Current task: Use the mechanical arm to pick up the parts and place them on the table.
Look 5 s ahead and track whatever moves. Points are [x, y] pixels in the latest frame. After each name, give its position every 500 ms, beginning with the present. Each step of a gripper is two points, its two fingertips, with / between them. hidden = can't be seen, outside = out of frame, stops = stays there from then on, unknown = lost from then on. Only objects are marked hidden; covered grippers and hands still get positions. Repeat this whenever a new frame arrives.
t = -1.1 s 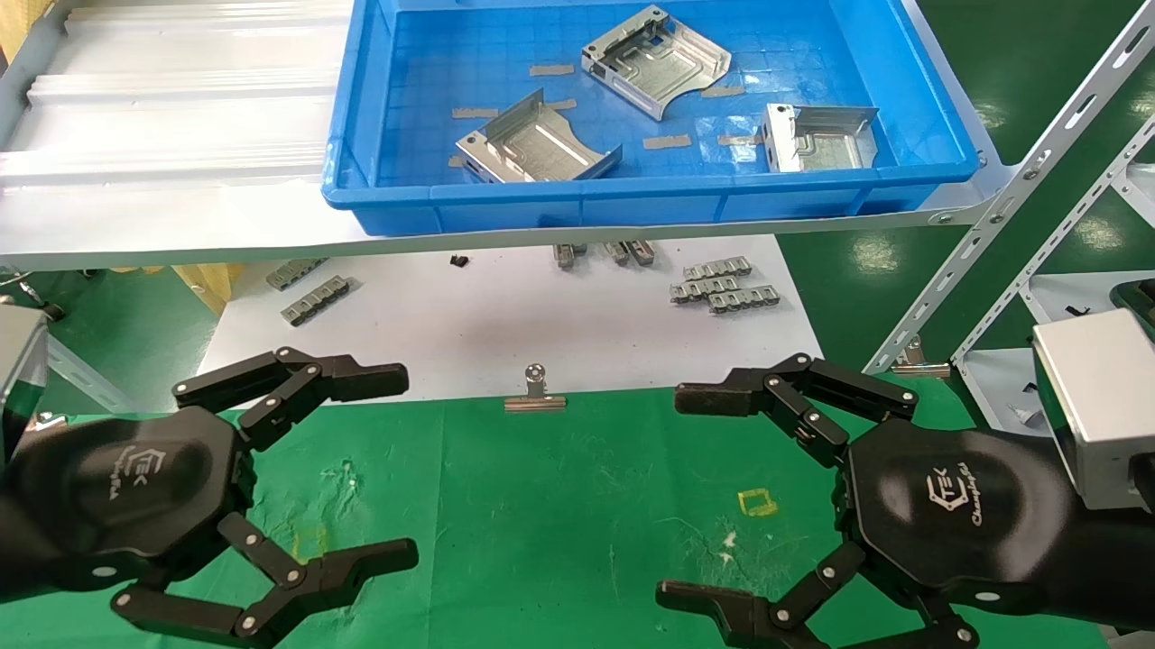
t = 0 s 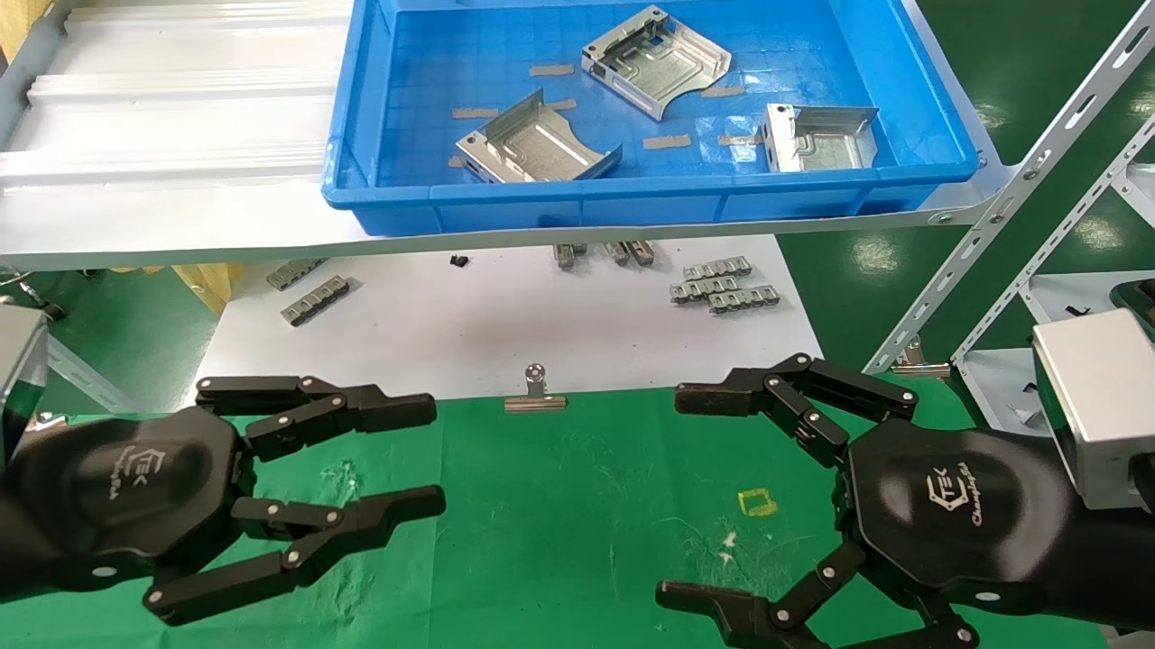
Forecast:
silver stamped metal bracket: [655, 60] [655, 60] [655, 60] [655, 60] [655, 60] [658, 58] [671, 54] hidden [763, 244] [811, 543] [785, 496]
left gripper: [433, 409]/[442, 499] [437, 427]/[442, 476] [440, 442]/[442, 458] [440, 442]/[442, 458] [440, 442]/[442, 458] [440, 442]/[442, 458] [440, 441]/[443, 458] [440, 435]/[444, 465] [433, 411]/[441, 497] [416, 386]/[427, 536] [406, 379]/[417, 552]
right gripper: [677, 398]/[659, 593] [700, 181]/[647, 304] [706, 11]/[628, 75] [654, 32]/[592, 87] [636, 57]/[588, 91] [611, 74]/[603, 81] [622, 59]/[614, 65] [631, 47]/[623, 54] [733, 310]/[729, 322] [798, 601]/[796, 610] [769, 536]/[766, 550]

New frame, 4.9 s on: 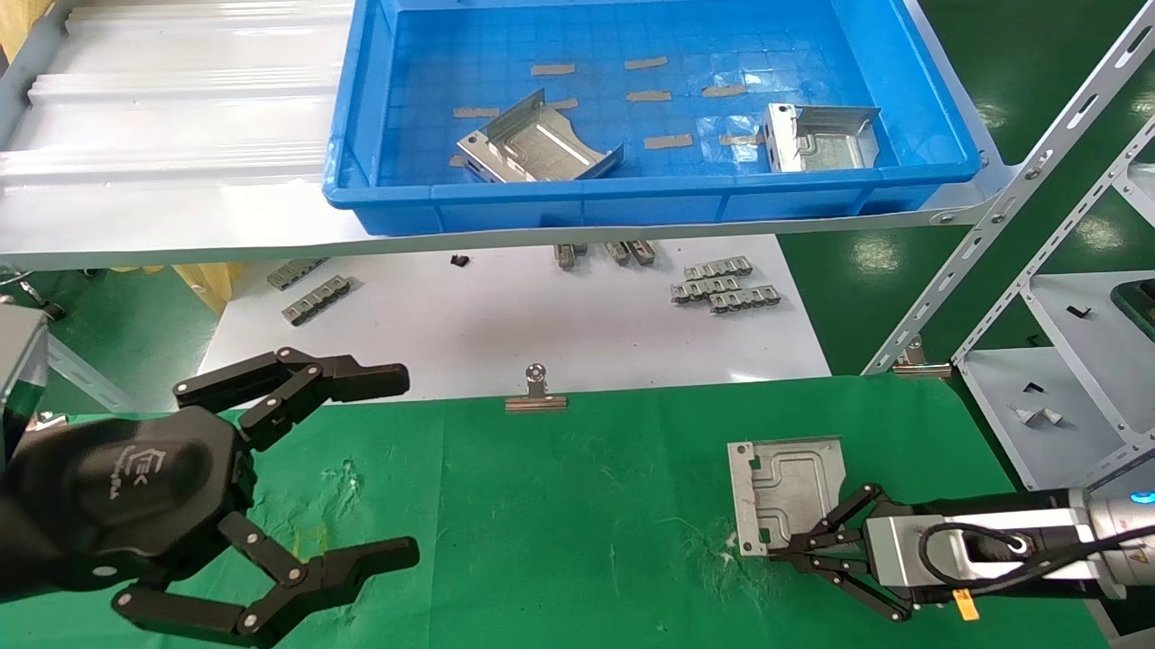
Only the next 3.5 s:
silver stamped metal bracket: [787, 496] [778, 496] [770, 497] stops
right gripper: [771, 548]/[769, 557] [762, 487]/[757, 522] [753, 427]/[744, 486] [743, 377]/[731, 460] [731, 372]/[716, 472] [719, 368]/[700, 485] [703, 368]/[682, 504] [691, 368]/[668, 519]

